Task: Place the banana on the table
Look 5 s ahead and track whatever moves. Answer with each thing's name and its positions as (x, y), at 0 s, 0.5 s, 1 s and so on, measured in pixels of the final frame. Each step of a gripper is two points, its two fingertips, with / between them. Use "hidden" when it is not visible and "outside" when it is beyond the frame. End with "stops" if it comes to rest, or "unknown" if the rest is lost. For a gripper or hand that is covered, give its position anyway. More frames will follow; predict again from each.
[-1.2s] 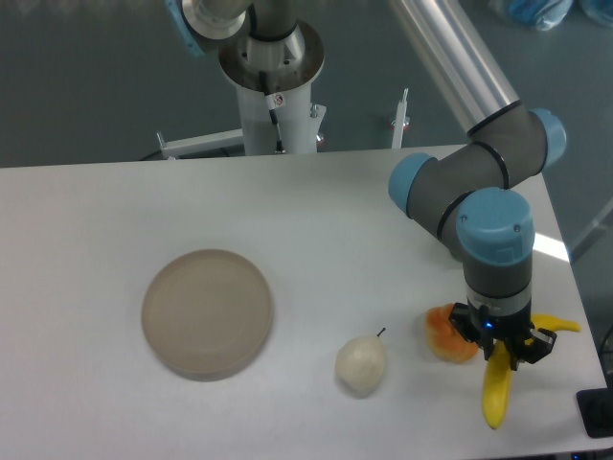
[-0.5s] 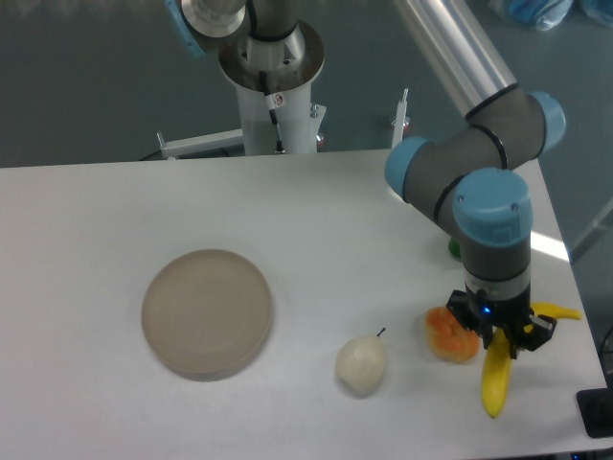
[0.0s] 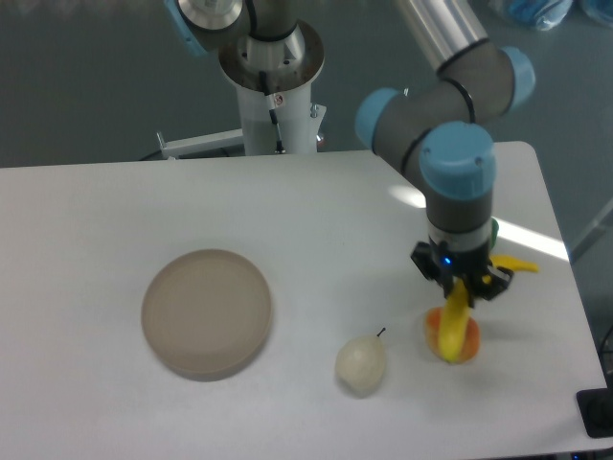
yellow banana: (470, 294) (417, 246) (374, 241) (356, 249) (345, 257) (334, 265) (336, 268) stops
gripper: (466, 301)/(455, 297) (410, 241)/(401, 237) (366, 246)/(357, 242) (343, 259)/(334, 256) (335, 266)/(326, 262) (330, 270)/(321, 266) (332, 270)/(322, 265) (354, 279)/(313, 260) (411, 286)/(360, 270) (490, 330)/(432, 310) (506, 321)/(452, 296)

